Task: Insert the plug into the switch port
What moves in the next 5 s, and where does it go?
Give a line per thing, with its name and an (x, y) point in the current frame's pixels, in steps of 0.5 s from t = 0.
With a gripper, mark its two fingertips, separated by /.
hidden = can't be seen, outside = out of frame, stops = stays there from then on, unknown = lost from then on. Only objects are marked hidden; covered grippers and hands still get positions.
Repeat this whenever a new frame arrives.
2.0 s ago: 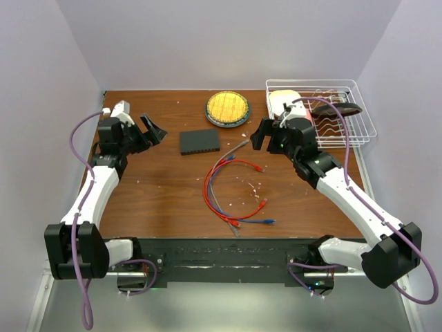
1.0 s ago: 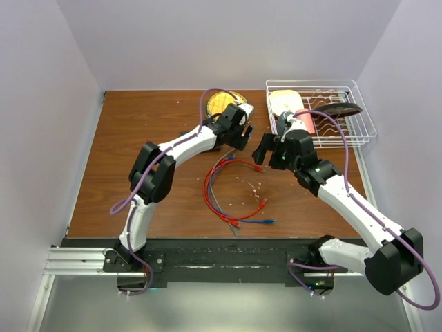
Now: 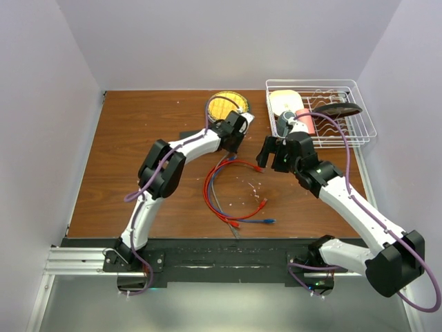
grey network cable: (213, 190) (205, 143) (204, 118) (210, 139) (214, 155) (216, 161) (217, 164) (232, 171) (238, 179) (239, 180) (238, 176)
red network cable: (208, 181) (211, 157) (213, 152) (212, 154) (212, 155) (212, 155) (212, 155) (212, 155) (214, 158) stops
red network cable: (211, 207) (209, 197) (208, 194) (212, 200) (214, 204) (215, 206) (215, 207) (217, 210) (221, 211) stops
blue network cable: (215, 207) (222, 189) (225, 183) stops
robot's left gripper: (233, 147)/(233, 147) (215, 90)/(215, 90) (188, 50)/(188, 50) (207, 104)/(207, 104) (220, 116)/(220, 116) (223, 122)/(223, 122) (220, 123)/(227, 127) (185, 106)/(208, 115) (220, 118)/(228, 136) (236, 121)/(240, 135) (242, 125)/(242, 127)
robot's right gripper: (258, 158)/(281, 161) (259, 145)/(283, 148) (259, 142)/(283, 143) (242, 123)/(261, 117) (219, 121)/(229, 117) (221, 114)/(224, 112) (222, 117)/(222, 117) (231, 130)/(232, 130) (232, 142)/(232, 142) stops

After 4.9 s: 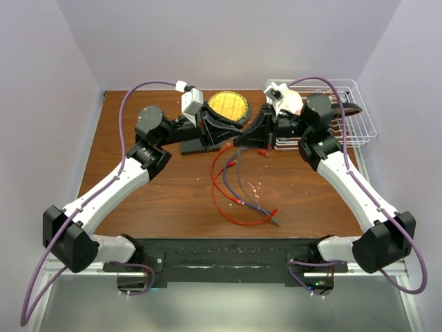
grey network cable: (240, 180) (233, 166) (224, 153) (221, 149) (224, 151) (231, 155) (238, 160) (244, 164) (244, 164) (238, 147) (232, 138)
robot's left gripper: (242, 127)/(242, 128) (221, 104)/(222, 104) (199, 103)/(201, 102) (199, 104)/(201, 103) (201, 104)/(203, 103) (172, 104)/(195, 99) (198, 107)/(213, 124) (223, 127)/(224, 136) (227, 129)/(228, 134) (223, 114)/(223, 114) (211, 105)/(212, 105)
robot's right gripper: (233, 143)/(233, 142) (235, 131)/(246, 115) (213, 126)/(226, 114) (202, 119)/(212, 110) (200, 117)/(201, 116) (204, 127)/(204, 127) (224, 138)/(224, 138) (224, 143)/(224, 142) (224, 142)/(224, 142) (225, 137)/(234, 120) (222, 126)/(238, 111)

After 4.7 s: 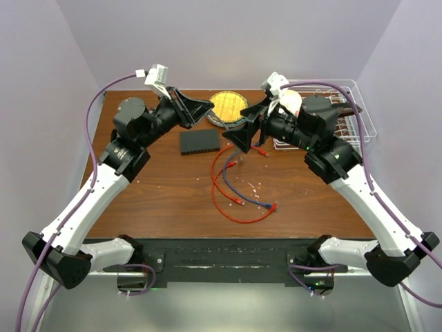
grey network cable: (233, 136) (232, 141) (232, 144) (231, 145) (229, 150) (234, 160) (242, 172) (240, 173) (241, 177) (238, 182) (236, 183)
black network switch: (200, 141) (200, 141) (200, 141) (200, 141) (200, 141) (200, 141) (200, 141) (200, 141) (199, 143) (192, 161) (187, 173)
robot's left gripper: (212, 103)/(212, 103) (212, 109)/(212, 109) (213, 110)/(213, 110) (214, 109)/(214, 109) (202, 108)/(221, 107) (176, 102)/(197, 99) (174, 122)/(194, 117) (173, 125)/(191, 119) (183, 128)/(200, 125) (182, 150)/(197, 147) (171, 173)/(187, 168)
robot's right gripper: (224, 131)/(241, 111) (214, 128)/(227, 116) (213, 123)/(220, 116) (212, 122)/(216, 118) (213, 122)/(214, 121) (216, 132)/(216, 131) (231, 128)/(231, 128) (227, 133)/(227, 133) (224, 142)/(225, 142) (208, 153)/(209, 153) (208, 157)/(209, 157)

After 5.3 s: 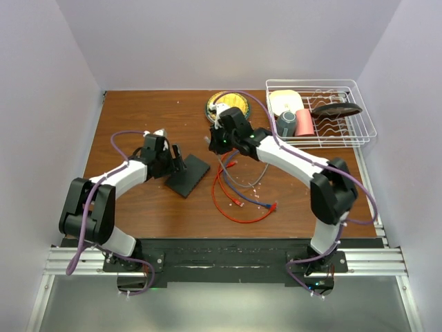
grey network cable: (235, 183) (241, 198) (243, 208) (243, 211) stops
robot's left gripper: (168, 172)/(184, 167) (164, 163)/(182, 160) (165, 167)/(182, 165) (165, 172)/(183, 169) (170, 171)/(187, 169) stops
robot's right gripper: (211, 149)/(212, 148) (215, 181)/(215, 181) (211, 190)/(211, 190) (204, 198)/(204, 198) (202, 197)/(202, 197) (199, 198)/(200, 198) (199, 199)/(200, 199) (198, 199)/(198, 199) stops

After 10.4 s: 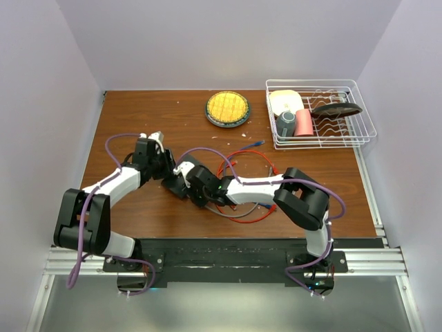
red network cable: (224, 162) (224, 162) (224, 162) (224, 162) (224, 162) (224, 162) (224, 162) (224, 162) (228, 161) (228, 155) (214, 142)
robot's left gripper: (170, 174)/(180, 172) (168, 173)/(180, 170) (158, 156)/(177, 152) (156, 161)/(177, 156) (157, 162)/(179, 158) (164, 158)/(186, 155) (202, 147)/(222, 151) (225, 143)/(242, 150) (235, 151)/(242, 155) (237, 148)/(237, 148) (217, 129)/(217, 129)
robot's right gripper: (193, 199)/(195, 197) (190, 198)/(203, 185) (182, 148)/(206, 133) (209, 111)/(237, 102) (207, 110)/(233, 103) (211, 146)/(237, 138) (226, 150)/(252, 145) (240, 149)/(265, 149) (242, 150)/(266, 150) (242, 150)/(266, 150) (235, 144)/(257, 145)

